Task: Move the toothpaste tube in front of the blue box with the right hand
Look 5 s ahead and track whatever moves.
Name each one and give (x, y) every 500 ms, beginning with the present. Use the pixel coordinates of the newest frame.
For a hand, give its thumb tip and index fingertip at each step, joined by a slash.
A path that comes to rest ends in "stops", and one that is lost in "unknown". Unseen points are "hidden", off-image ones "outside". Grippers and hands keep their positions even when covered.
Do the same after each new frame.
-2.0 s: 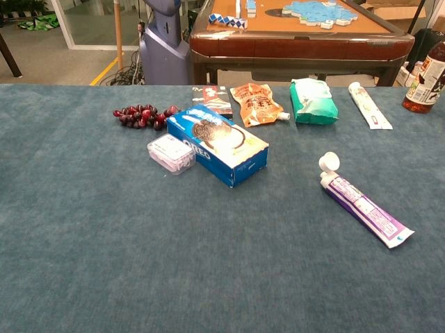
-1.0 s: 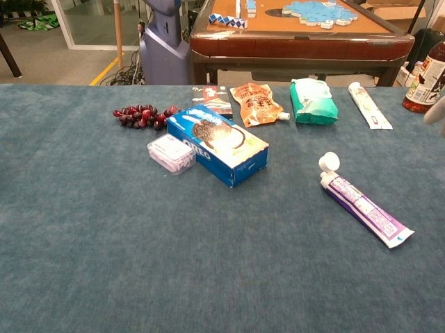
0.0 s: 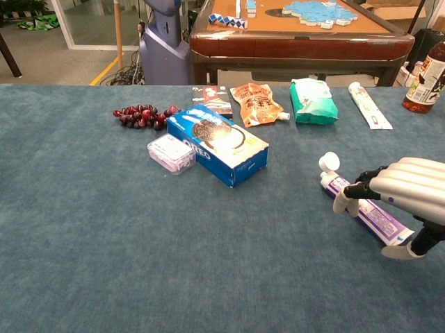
purple and white toothpaste tube: (364, 207) (368, 204) (371, 200) (372, 202) (375, 207) (375, 207) (377, 207) (379, 207) (381, 205) (378, 196) (358, 164)
right robot hand: (383, 251)/(337, 211) (394, 245)/(350, 206) (406, 221)/(366, 181) (391, 215)/(354, 175) (380, 226)/(343, 183) (382, 208)/(361, 182) (387, 221)/(363, 191) (384, 220)/(365, 194) (381, 215)/(368, 195) (378, 203)/(366, 186) (359, 170)/(342, 153)

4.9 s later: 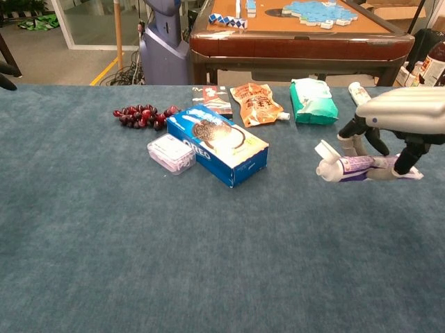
purple and white toothpaste tube: (366, 168) (323, 146) (281, 148) (256, 151) (246, 152) (243, 145) (243, 138) (240, 136) (213, 143) (191, 153) (167, 157)
left robot hand: (0, 132)/(17, 71) (53, 154)/(102, 103) (100, 162)/(164, 116) (127, 172)/(194, 126) (132, 185)/(197, 143) (127, 191)/(190, 150) (121, 181)/(181, 137) (121, 144)/(161, 97) (107, 57)/(143, 67) (108, 32)/(139, 56) (109, 18)/(137, 48)
right robot hand: (367, 174)/(352, 157) (324, 152)/(305, 137) (282, 153)/(262, 140) (257, 156)/(239, 143) (248, 156)/(231, 143) (247, 148)/(230, 135) (249, 141)/(232, 126) (246, 142)/(232, 124) (221, 151)/(208, 130) (198, 162)/(190, 139) (174, 167)/(170, 144)

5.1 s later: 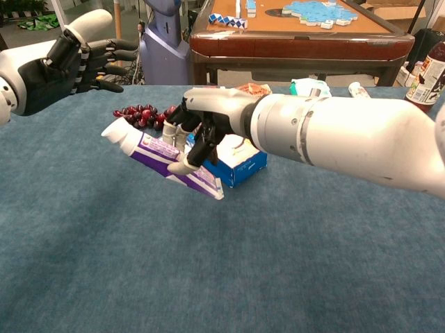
purple and white toothpaste tube: (163, 157) (149, 146) (136, 148) (126, 143) (118, 141) (121, 141) (156, 151) (207, 177) (235, 190) (232, 196) (232, 203)
left robot hand: (109, 15)/(137, 46) (99, 14)/(128, 42) (97, 12)/(125, 36) (111, 19)/(139, 41) (118, 26)/(144, 46) (115, 25)/(140, 46) (100, 29)/(125, 46) (90, 37)/(115, 48) (92, 46)/(116, 54) (91, 54)/(113, 60) (48, 130)/(59, 62)
right robot hand: (169, 168)/(166, 144) (156, 157)/(156, 134) (140, 160)/(143, 137) (128, 153)/(132, 131) (121, 152)/(126, 130) (123, 150)/(128, 129) (159, 159)/(156, 137) (211, 183)/(200, 163) (237, 195)/(226, 178) (241, 194)/(209, 146) (312, 105)/(292, 76)

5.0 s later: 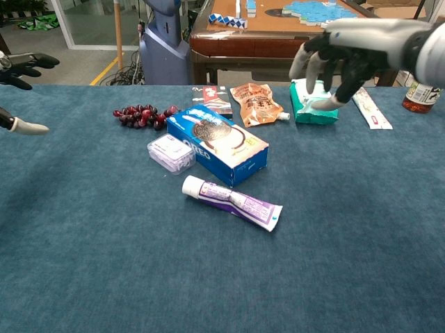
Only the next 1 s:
right robot hand: (312, 105)/(292, 76) (421, 83)/(407, 56) outside

